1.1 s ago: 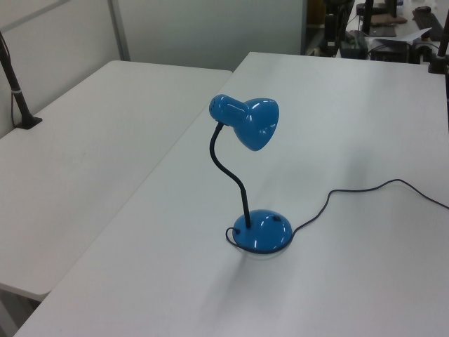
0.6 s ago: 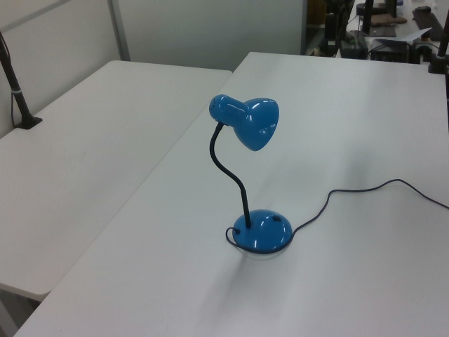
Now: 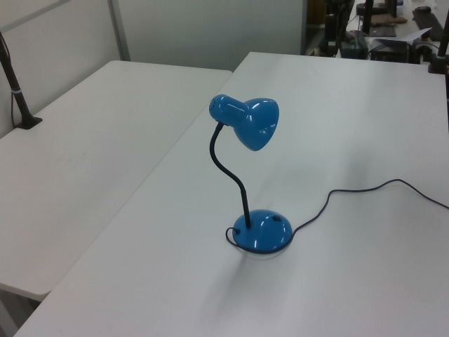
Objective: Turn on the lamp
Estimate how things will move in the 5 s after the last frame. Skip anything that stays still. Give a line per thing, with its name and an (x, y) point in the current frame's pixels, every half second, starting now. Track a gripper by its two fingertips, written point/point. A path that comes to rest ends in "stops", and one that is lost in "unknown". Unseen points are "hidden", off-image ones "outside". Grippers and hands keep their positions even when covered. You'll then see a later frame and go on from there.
gripper: (342, 42)/(334, 54) (338, 51)/(337, 53) (338, 52)/(337, 52) (329, 60)/(329, 60) (317, 104)/(317, 104) (309, 144)/(309, 145) (296, 174)/(296, 175) (281, 198)/(282, 198) (279, 210)/(279, 210) (277, 213)/(277, 213) (272, 217)/(272, 217)

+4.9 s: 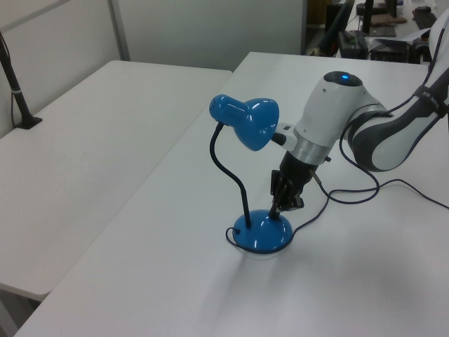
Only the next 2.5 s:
gripper: (272, 216)/(273, 216) (271, 217)/(271, 217) (276, 208)/(276, 208) (307, 168)/(307, 168) (316, 108)/(316, 109) (329, 67)/(326, 71)

